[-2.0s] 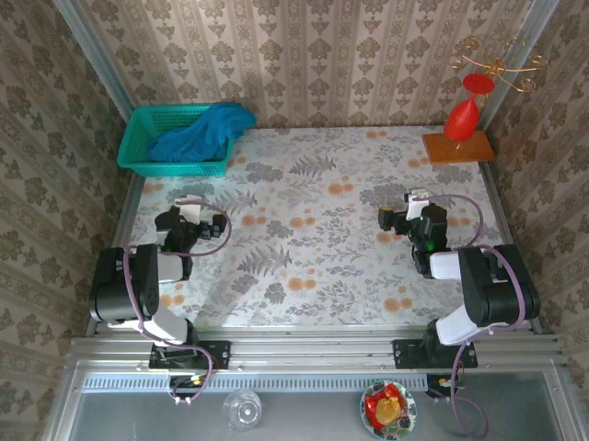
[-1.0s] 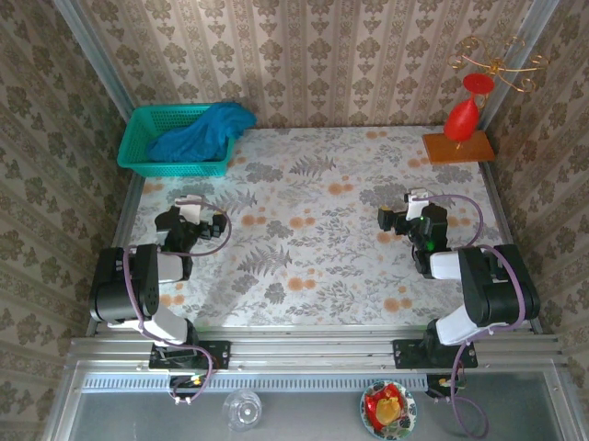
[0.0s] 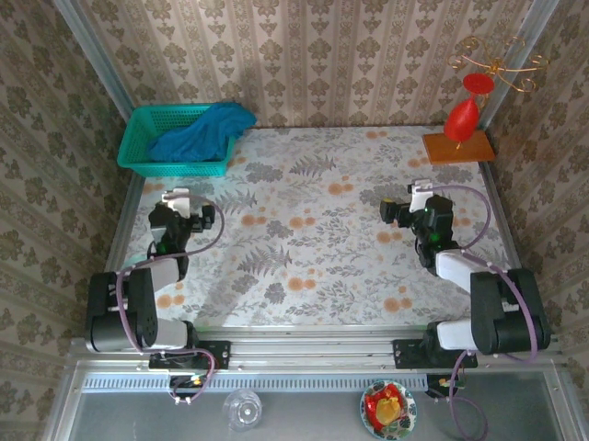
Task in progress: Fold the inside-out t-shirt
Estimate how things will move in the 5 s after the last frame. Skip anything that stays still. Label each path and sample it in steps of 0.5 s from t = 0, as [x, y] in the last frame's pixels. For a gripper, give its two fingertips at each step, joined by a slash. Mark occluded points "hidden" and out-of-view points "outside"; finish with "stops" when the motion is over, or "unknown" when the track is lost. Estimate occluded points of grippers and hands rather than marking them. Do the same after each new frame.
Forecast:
blue t-shirt: [202, 135] [202, 135] [202, 135] [202, 135] [202, 135] [202, 135] [201, 129] [199, 114] [237, 118] [303, 168] [326, 208]
robot's left gripper: [174, 200]/[207, 201] [169, 162]/[196, 160] [202, 136]/[215, 135] [220, 134]/[226, 133] [220, 133]/[225, 132] [214, 138]/[226, 137] [223, 136]/[223, 136] [200, 80]/[201, 80] [216, 25]/[216, 25] [282, 49]/[282, 49] [268, 165]/[268, 165]
robot's right gripper: [387, 199]/[418, 195] [386, 190]/[418, 188] [384, 193]/[416, 191] [387, 195]/[420, 192] [390, 199]/[424, 196] [393, 200]/[427, 197] [394, 200]/[429, 198] [393, 197]/[426, 194] [393, 198]/[424, 195] [395, 190]/[423, 190] [358, 223]/[375, 224]

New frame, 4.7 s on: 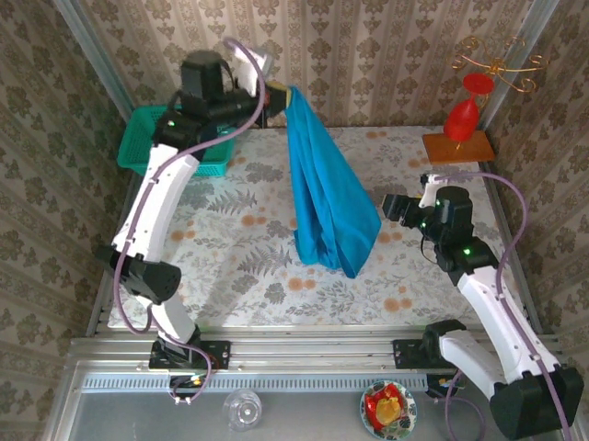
blue t-shirt: [329, 198] [323, 214] [318, 228] [321, 210] [325, 169] [300, 141] [304, 123] [307, 104] [318, 141] [327, 182] [328, 183]
robot's left gripper: [290, 93]/[290, 93] [255, 190]/[255, 190] [248, 193]/[248, 193] [236, 169]/[236, 169] [227, 133]/[227, 133] [183, 84]/[183, 84] [205, 83]/[205, 83] [220, 30]/[220, 30] [262, 111]/[263, 111] [290, 188]/[290, 187] [288, 187]/[288, 187]
robot's right gripper: [388, 196]/[412, 198] [344, 251]/[360, 250] [358, 275]/[371, 276] [376, 220]/[376, 220] [471, 104]/[471, 104] [489, 116]/[489, 117] [476, 105]/[477, 105] [428, 95]/[428, 95] [367, 198]/[368, 198] [323, 226]/[329, 224] [286, 226]/[303, 220]

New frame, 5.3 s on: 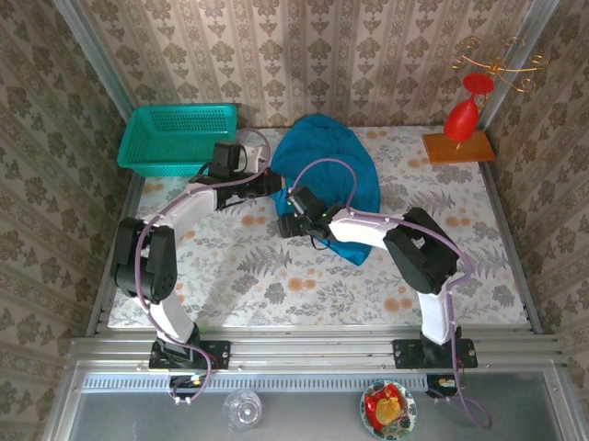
robot's left gripper: [285, 184]/[285, 184] [273, 181]/[274, 181] [278, 185]/[286, 188] [303, 199]/[312, 207] [310, 196]/[324, 206] [304, 175]/[323, 185] [306, 177]/[306, 177] [315, 183]/[326, 193] [322, 187]/[347, 206] [319, 170]/[341, 183] [303, 162]/[304, 162]
robot's right gripper: [286, 225]/[305, 220] [304, 205]/[304, 205] [337, 176]/[337, 176] [327, 164]/[327, 164] [326, 163]/[326, 163] [326, 163]/[326, 163] [354, 157]/[354, 157] [367, 156]/[367, 156] [364, 154]/[364, 154] [359, 154]/[359, 154] [385, 147]/[386, 147]

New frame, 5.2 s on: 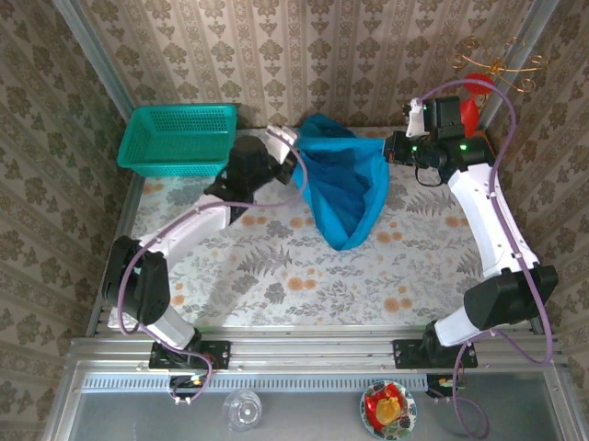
blue t-shirt: [341, 180] [332, 192] [322, 206] [315, 216] [317, 212] [321, 212] [326, 218] [327, 226] [327, 239] [327, 244] [328, 244]
robot's left gripper: [296, 147]/[296, 147] [285, 120]/[286, 120] [317, 196]/[317, 197] [320, 191]/[320, 192] [324, 195]/[324, 196] [323, 196]/[324, 197] [298, 186]/[298, 186] [265, 203]/[265, 203] [259, 229]/[264, 230] [286, 207]/[297, 212] [321, 247]/[328, 253]
robot's right gripper: [388, 148]/[388, 148] [389, 140]/[389, 140] [393, 219]/[400, 222] [341, 242]/[344, 243] [329, 211]/[332, 212] [285, 198]/[304, 201] [312, 220]/[322, 220] [349, 214]/[350, 214] [340, 220]/[351, 220] [341, 238]/[356, 240] [339, 234]/[351, 237]

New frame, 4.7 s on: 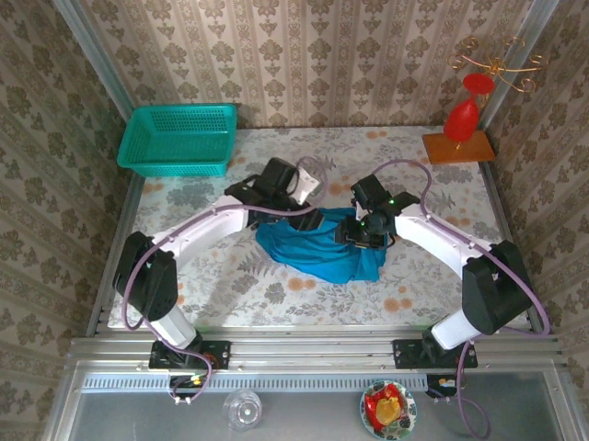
blue t-shirt: [327, 244] [329, 243] [333, 239] [342, 227] [349, 233] [356, 239] [355, 243] [339, 241] [329, 241] stops
robot's left gripper: [310, 213]/[320, 220] [326, 251]/[333, 258] [335, 252]/[335, 252] [292, 240]/[292, 241] [264, 237]/[267, 237] [317, 226]/[326, 232] [309, 257]/[315, 260] [274, 248]/[275, 248] [266, 238]/[271, 238] [306, 234]/[313, 236] [303, 262]/[304, 262]
robot's right gripper: [340, 240]/[356, 243] [344, 229]/[347, 230] [357, 217]/[357, 218] [384, 197]/[385, 197] [394, 223]/[404, 228] [356, 226]/[376, 225] [358, 232]/[358, 232] [369, 194]/[369, 194] [383, 209]/[394, 211] [342, 235]/[356, 236] [323, 245]/[340, 246]

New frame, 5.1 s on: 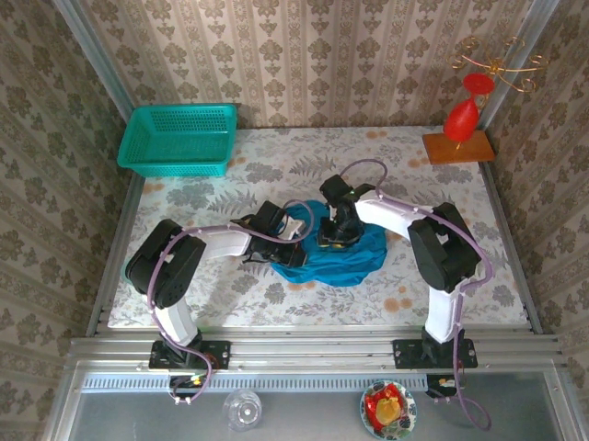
blue t-shirt: [329, 243] [326, 215] [323, 185] [335, 209] [341, 222] [342, 223] [347, 225] stops
robot's left gripper: [303, 261]/[305, 262] [297, 248]/[298, 248] [267, 230]/[268, 230] [259, 204]/[264, 205] [272, 215]/[278, 216] [273, 213]/[279, 214] [272, 215]/[279, 215] [285, 218]/[294, 219] [291, 207]/[301, 211] [290, 207]/[300, 212] [286, 206]/[295, 211]
robot's right gripper: [323, 245]/[333, 245] [317, 186]/[317, 186] [343, 110]/[343, 110] [384, 202]/[398, 206] [378, 233]/[394, 237] [377, 242]/[389, 244] [405, 225]/[405, 225] [402, 227]/[412, 228] [398, 241]/[414, 244] [393, 245]/[409, 249] [411, 236]/[419, 239]

